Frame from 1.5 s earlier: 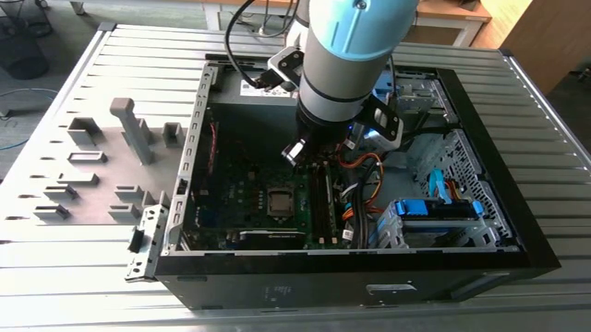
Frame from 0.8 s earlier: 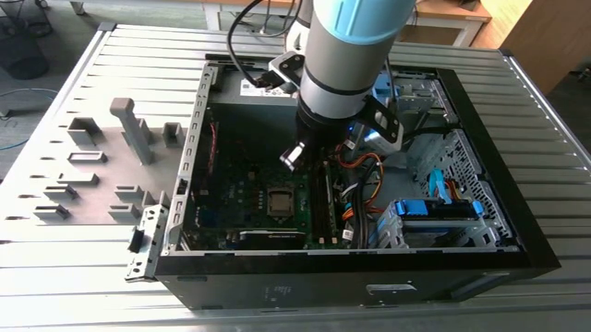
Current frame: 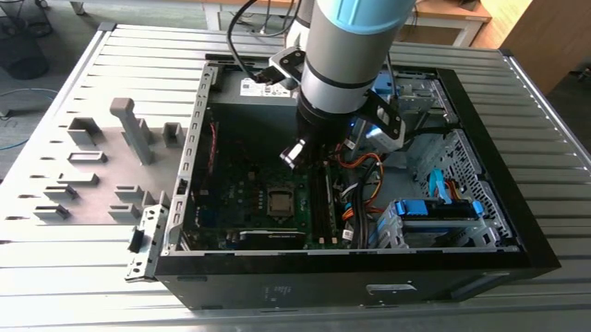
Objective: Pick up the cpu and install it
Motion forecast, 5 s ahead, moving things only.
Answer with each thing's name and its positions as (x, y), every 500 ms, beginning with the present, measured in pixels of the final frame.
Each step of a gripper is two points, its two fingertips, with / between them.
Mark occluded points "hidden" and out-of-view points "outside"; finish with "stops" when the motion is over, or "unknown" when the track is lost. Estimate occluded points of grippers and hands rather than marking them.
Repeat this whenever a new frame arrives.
gripper: (313, 169)/(313, 169) (310, 169)/(310, 170) (303, 171)/(303, 171) (298, 176)/(298, 176) (297, 182)/(297, 183) (297, 185)/(297, 185) (297, 185)/(297, 186) (297, 185)/(297, 186) (297, 184)/(297, 184) (298, 181)/(297, 181) (303, 181)/(303, 181)

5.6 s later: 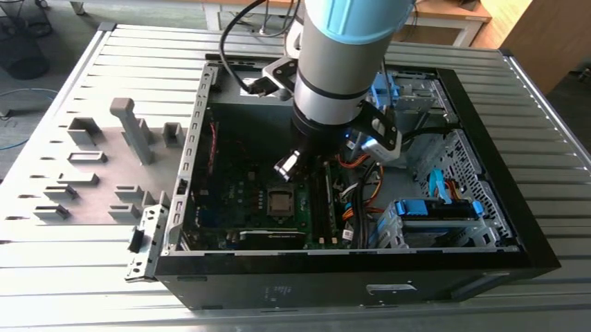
gripper: (310, 180)/(310, 180) (315, 178)/(314, 178) (318, 176)/(318, 176) (320, 172)/(319, 172) (319, 169)/(319, 170) (319, 169)/(319, 169) (319, 167)/(319, 168) (318, 166)/(318, 166) (318, 164)/(317, 165) stops

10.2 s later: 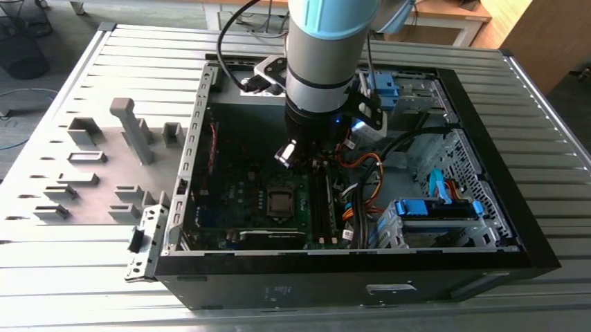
gripper: (307, 167)/(307, 167) (306, 167)/(306, 167) (306, 167)/(306, 167) (306, 168)/(306, 168) (306, 170)/(305, 170) (306, 170)/(305, 170) (306, 170)/(305, 170) (305, 170)/(305, 171) (304, 174)/(304, 174) (303, 179)/(303, 179) (303, 181)/(303, 181)

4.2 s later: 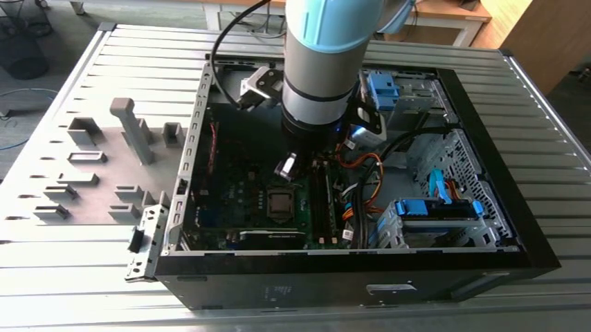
gripper: (304, 176)/(303, 176) (303, 180)/(303, 181) (303, 181)/(303, 181) (303, 181)/(303, 181) (303, 179)/(303, 179) (303, 183)/(303, 183) (303, 185)/(303, 185) (303, 186)/(302, 186) (302, 186)/(302, 187) (302, 188)/(302, 189) (302, 192)/(302, 192)

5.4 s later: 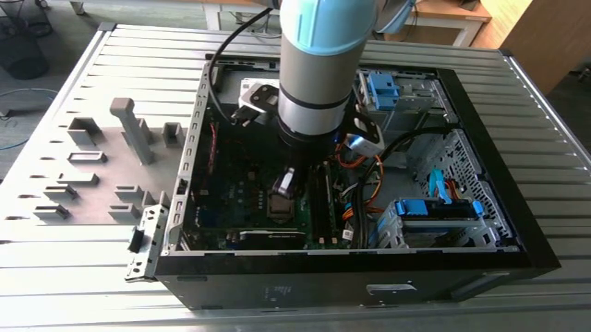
gripper: (301, 195)/(301, 195) (301, 198)/(301, 198) (301, 201)/(301, 201) (301, 203)/(301, 204) (301, 205)/(300, 205) (300, 206)/(300, 207) stops

